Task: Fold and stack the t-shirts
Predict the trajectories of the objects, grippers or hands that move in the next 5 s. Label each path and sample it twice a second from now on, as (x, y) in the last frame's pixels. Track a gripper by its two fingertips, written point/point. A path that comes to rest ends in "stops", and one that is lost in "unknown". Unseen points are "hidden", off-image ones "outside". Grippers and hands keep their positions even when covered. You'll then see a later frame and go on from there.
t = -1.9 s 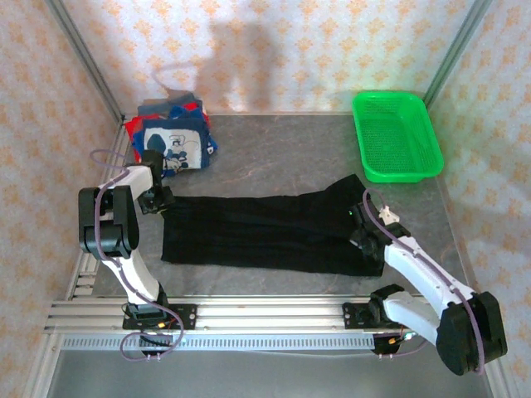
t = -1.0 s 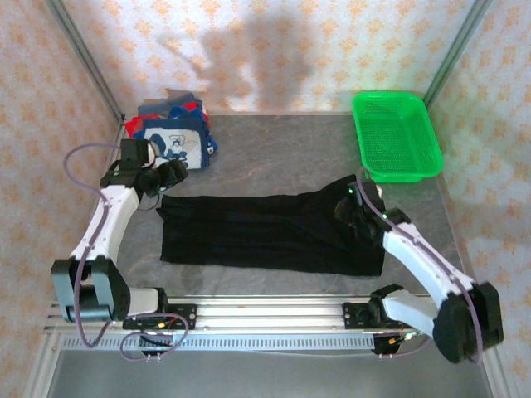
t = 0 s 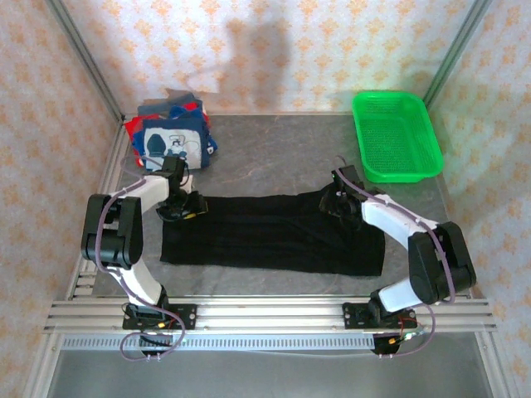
robot's left gripper: (195, 213)/(204, 211) (191, 217)/(199, 214) (175, 189)/(193, 181) (168, 196)/(187, 187) (168, 203)/(187, 195) (168, 209)/(187, 200) (171, 213)/(189, 204) (199, 206)/(216, 201) (219, 207)/(226, 205) (216, 225)/(222, 223) (203, 212)/(210, 209)
robot's right gripper: (326, 205)/(337, 209) (325, 209)/(334, 212) (316, 207)/(325, 210) (315, 209)/(317, 209) (316, 209)/(317, 209) (314, 238)/(314, 238) (312, 251)/(312, 252) (305, 226)/(321, 233) (269, 197)/(273, 200) (269, 214)/(272, 216) (275, 219)/(278, 220)

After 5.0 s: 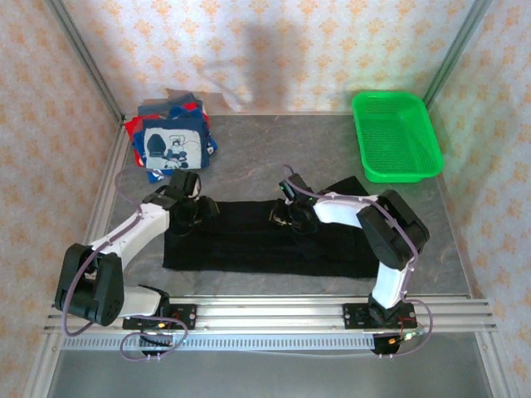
robot's left gripper: (207, 215)/(214, 211) (181, 224)/(187, 220) (169, 236)/(175, 232) (153, 224)/(159, 218) (170, 210)/(176, 203) (195, 187)/(211, 180) (222, 194)/(237, 190) (227, 205)/(240, 201) (219, 205)/(231, 201) stops
robot's right gripper: (274, 219)/(277, 220) (277, 220)/(280, 220) (278, 219)/(280, 220) (281, 219)/(284, 220) (287, 211)/(296, 214) (344, 186)/(358, 195) (354, 199)/(366, 206) (351, 193)/(359, 197) (357, 191)/(357, 191) (366, 203)/(366, 203) (368, 201)/(373, 205)

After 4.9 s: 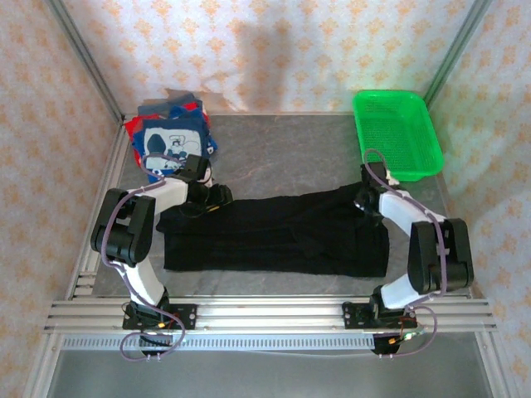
robot's right gripper: (368, 203)/(372, 206) (357, 226)/(366, 233) (349, 226)/(358, 234) (349, 226)/(350, 227) (358, 235)/(358, 235) (365, 245)/(365, 245) (347, 234)/(357, 244) (325, 247)/(333, 259) (325, 249)/(328, 254) (328, 256)/(328, 256) (325, 260)/(325, 260)

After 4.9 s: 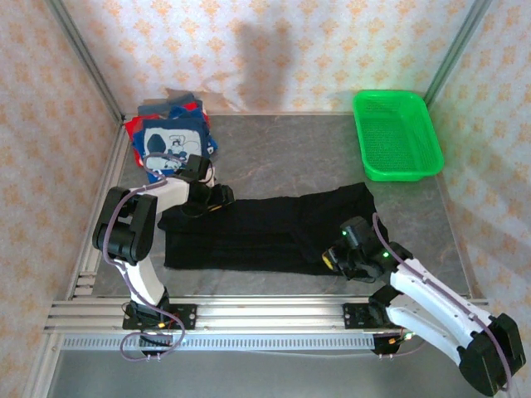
black t-shirt: (281, 235) (281, 235) (281, 236) (281, 236) (275, 224) (266, 207) (262, 188) (271, 193) stops
robot's left gripper: (221, 205)/(232, 201) (221, 204)/(232, 200) (215, 202)/(231, 196) (187, 192)/(204, 184) (184, 222)/(195, 217) (179, 231)/(188, 225) (199, 241)/(206, 232) (220, 270)/(230, 260) (212, 246)/(228, 233) (197, 248)/(214, 239) (198, 255)/(214, 247)
robot's right gripper: (326, 259)/(326, 259) (327, 267)/(330, 273) (334, 217)/(348, 235) (328, 219)/(344, 235) (320, 224)/(335, 236) (301, 181)/(315, 191) (287, 145)/(301, 154) (281, 139)/(298, 148) (267, 163)/(285, 174) (253, 254)/(272, 263) (250, 268)/(268, 278)

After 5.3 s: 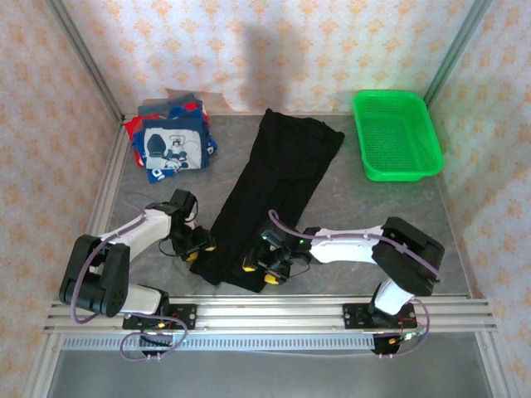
black t-shirt: (273, 194) (275, 196) (276, 198) (276, 198) (279, 193) (283, 186) (287, 176) (287, 173) (287, 172) (287, 171) (288, 166)
robot's left gripper: (199, 256)/(212, 250) (208, 261)/(211, 260) (216, 267)/(218, 267) (217, 267)/(218, 267) (216, 265)/(217, 264) (229, 234)/(230, 234) (247, 185)/(247, 185) (250, 174)/(250, 174) (250, 161)/(260, 151) (237, 195)/(240, 194) (250, 198)/(251, 197)
robot's right gripper: (248, 269)/(265, 278) (259, 272)/(276, 280) (264, 275)/(280, 283) (268, 280)/(280, 285) (280, 275)/(280, 275) (292, 251)/(292, 251) (307, 210)/(307, 210) (311, 191)/(311, 191) (314, 167)/(322, 176) (307, 212)/(307, 213) (300, 208)/(300, 209)

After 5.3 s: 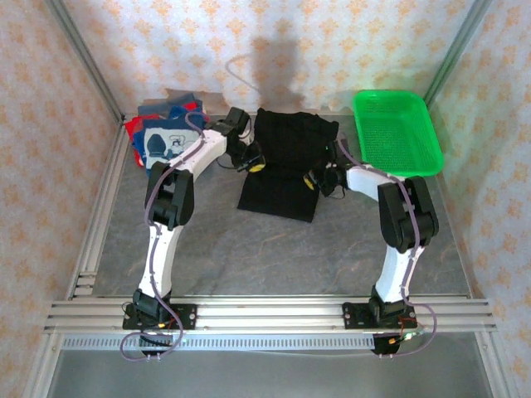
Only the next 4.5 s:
black t-shirt: (289, 163) (289, 163) (289, 163) (289, 163) (287, 165) (277, 171) (273, 194) (274, 194) (276, 185) (277, 180)
robot's left gripper: (260, 167)/(262, 166) (245, 150)/(256, 141) (234, 205)/(246, 197) (237, 209)/(248, 200) (241, 207)/(246, 203) (243, 215)/(243, 215) (224, 247)/(224, 247) (236, 214)/(236, 214) (238, 166)/(238, 166) (245, 156)/(245, 156)
robot's right gripper: (307, 181)/(308, 182) (312, 155)/(317, 165) (308, 211)/(318, 225) (304, 210)/(314, 224) (308, 218)/(309, 220) (304, 216)/(304, 216) (297, 253)/(297, 253) (299, 220)/(299, 220) (307, 174)/(307, 175) (312, 170)/(313, 170)

